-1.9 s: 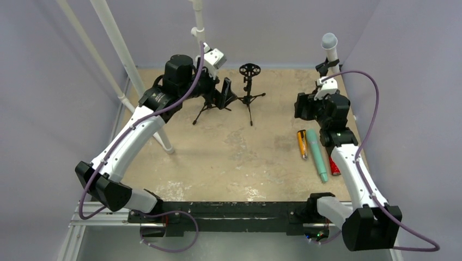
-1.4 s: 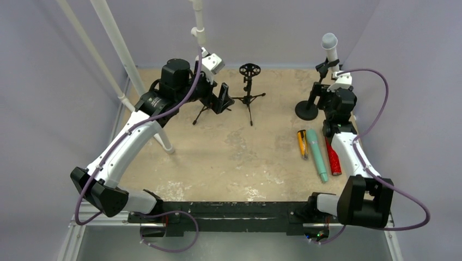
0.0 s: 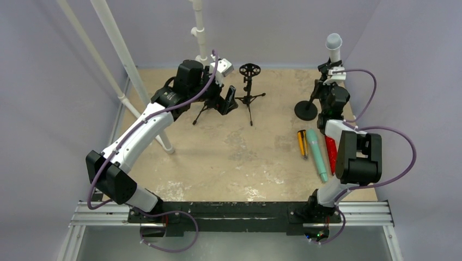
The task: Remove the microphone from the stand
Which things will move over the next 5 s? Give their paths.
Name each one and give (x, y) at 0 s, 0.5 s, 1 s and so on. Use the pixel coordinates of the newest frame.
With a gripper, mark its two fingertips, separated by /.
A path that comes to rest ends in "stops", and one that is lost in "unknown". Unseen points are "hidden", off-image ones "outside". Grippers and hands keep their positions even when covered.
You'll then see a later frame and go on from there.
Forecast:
white microphone: (335, 56) (313, 64) (291, 71) (286, 77) (283, 81) (277, 86) stops
black round-base microphone stand: (314, 94) (296, 104) (278, 114) (275, 121) (274, 124) (270, 126) stops
robot's left gripper: (222, 91)/(237, 105) (222, 91)/(237, 105) (217, 91)/(233, 106) (214, 99)/(229, 115) (213, 100)/(228, 116) (213, 99)/(227, 116) (214, 100)/(228, 117) (215, 99)/(229, 117) (220, 102)/(232, 123) (223, 104)/(233, 126) (226, 103)/(236, 125)
robot's right gripper: (316, 80)/(318, 80) (307, 86)/(309, 86) (277, 100)/(279, 99) (272, 107)/(275, 106) (269, 110)/(276, 108) (261, 120)/(275, 113) (265, 130)/(282, 118) (275, 129)/(293, 113) (285, 117)/(305, 98) (273, 101)/(289, 82) (269, 91)/(283, 75)

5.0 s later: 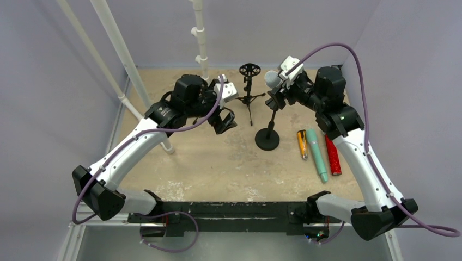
robot's left gripper: (227, 102)/(237, 124) (243, 91)/(255, 111) (258, 96)/(271, 115) (260, 92)/(274, 108) (268, 95)/(277, 108) (269, 96)/(280, 109) (266, 96)/(278, 110) (260, 101)/(273, 115) (262, 98)/(274, 112) (267, 99)/(276, 109) (270, 102)/(275, 108)

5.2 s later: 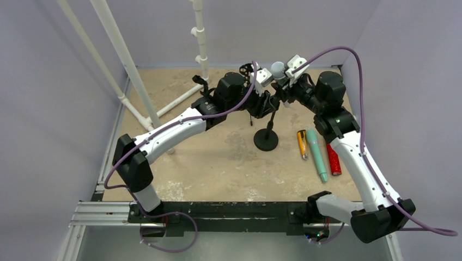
white microphone: (282, 81) (282, 83) (283, 83) (285, 82) (291, 84) (300, 89) (307, 99) (307, 112) (305, 120) (302, 134) (300, 146)
robot's left gripper: (270, 103)/(275, 109) (268, 103)/(272, 110) (268, 103)/(272, 110) (268, 103)/(272, 110) (267, 103)/(271, 111) (264, 104)/(269, 112) (264, 104)/(268, 112) (261, 101)/(271, 113) (258, 95)/(272, 115) (244, 76)/(261, 98) (238, 74)/(256, 96)
robot's right gripper: (273, 83)/(280, 76) (273, 83)/(280, 77) (275, 83)/(283, 77) (278, 82)/(285, 77) (282, 82)/(290, 78) (291, 87)/(298, 83) (301, 98)/(309, 93) (299, 108)/(307, 104) (298, 116)/(306, 112) (296, 130)/(303, 127) (292, 140)/(299, 138)

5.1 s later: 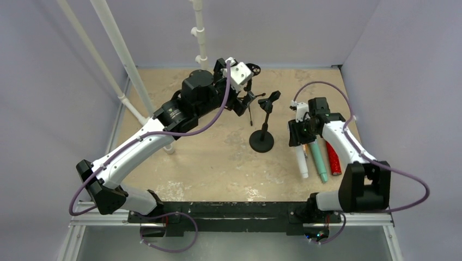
white microphone: (300, 149) (293, 156) stops
black round-base microphone stand: (264, 126) (264, 126) (264, 126) (264, 126) (264, 126) (264, 126) (264, 126) (264, 126) (264, 125) (263, 122) (262, 114)
robot's left gripper: (236, 75)/(254, 96) (231, 74)/(250, 94) (226, 72)/(245, 91) (223, 72)/(243, 91) (222, 72)/(242, 90) (227, 76)/(245, 95) (220, 75)/(239, 92) (221, 92)/(237, 108) (220, 96)/(236, 112) (225, 104)/(239, 118) (234, 108)/(245, 121)
robot's right gripper: (291, 145)/(297, 143) (285, 152)/(291, 151) (285, 154)/(291, 153) (287, 154)/(293, 153) (285, 154)/(294, 152) (284, 146)/(297, 142) (277, 134)/(289, 127) (268, 128)/(276, 118) (262, 115)/(267, 108) (260, 113)/(260, 112) (263, 93)/(264, 92)

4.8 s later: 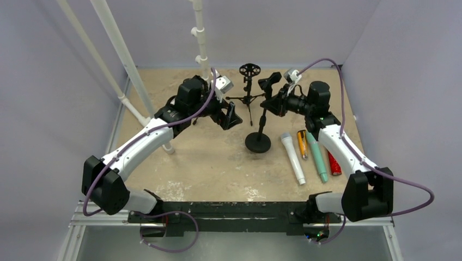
black round-base microphone stand: (262, 118) (261, 106) (261, 105) (261, 105) (260, 108) (258, 109) (254, 112) (251, 103) (251, 102) (253, 103) (253, 109)
robot's left gripper: (229, 106)/(242, 120) (247, 112)/(257, 124) (257, 118)/(263, 128) (259, 124)/(260, 126) (257, 127)/(258, 129) (256, 127)/(258, 128) (255, 135)/(255, 137) (252, 125)/(253, 127) (249, 122)/(251, 124) (251, 122)/(253, 124) (253, 129)/(254, 131)
robot's right gripper: (261, 103)/(262, 102) (264, 83)/(266, 82) (264, 85)/(265, 84) (264, 84)/(266, 84) (259, 97)/(267, 94) (256, 110)/(258, 109) (253, 118)/(254, 116) (252, 119)/(256, 108) (251, 105)/(259, 98) (251, 107)/(254, 106) (251, 115)/(252, 112)

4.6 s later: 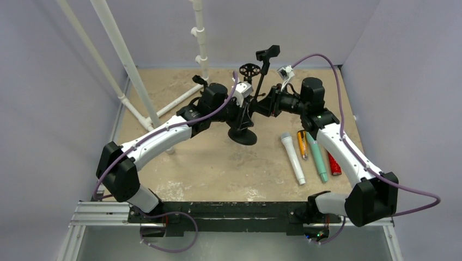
robot's left gripper: (251, 122)/(253, 124) (253, 132)/(253, 134) (254, 124)/(255, 126) (253, 126)/(255, 128) (253, 120)/(255, 122) (254, 122)/(256, 124) (257, 134)/(257, 136) (255, 123)/(256, 125) (255, 121)/(257, 123) (256, 123)/(258, 125) (257, 129)/(258, 131)
robot's right gripper: (251, 107)/(253, 106) (251, 118)/(252, 114) (250, 115)/(256, 101) (253, 104)/(263, 96) (253, 107)/(260, 103) (255, 106)/(257, 105) (253, 117)/(253, 111) (255, 111)/(260, 99) (256, 103)/(262, 95) (255, 106)/(256, 104) (256, 112)/(257, 109)

